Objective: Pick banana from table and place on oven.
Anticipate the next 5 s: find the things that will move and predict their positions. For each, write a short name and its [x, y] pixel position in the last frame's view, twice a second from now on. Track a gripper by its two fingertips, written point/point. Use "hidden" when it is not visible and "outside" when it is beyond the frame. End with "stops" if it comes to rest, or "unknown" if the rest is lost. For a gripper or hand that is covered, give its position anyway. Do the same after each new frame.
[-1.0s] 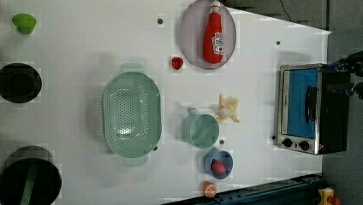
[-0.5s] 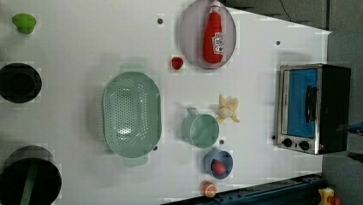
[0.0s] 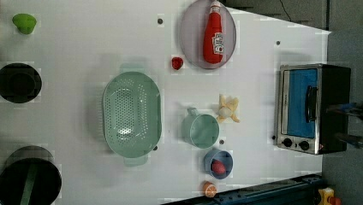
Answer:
peeled toy banana: [228, 109] [228, 109] [228, 109] [228, 109] [228, 110] [232, 110] [295, 89] hidden hidden hidden hidden
robot gripper: [326, 109]/[335, 135] [253, 108]/[265, 128] [237, 101]/[250, 120] [223, 100]/[235, 118] [218, 107]/[228, 117] [222, 110]/[232, 117] [280, 89]/[287, 98] outside outside outside outside

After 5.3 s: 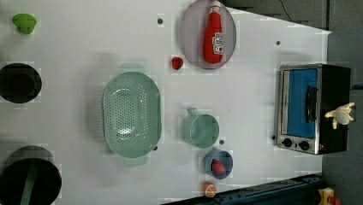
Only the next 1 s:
robot gripper: [352, 87]/[361, 113] [348, 94]/[358, 121] [344, 100]/[354, 129]

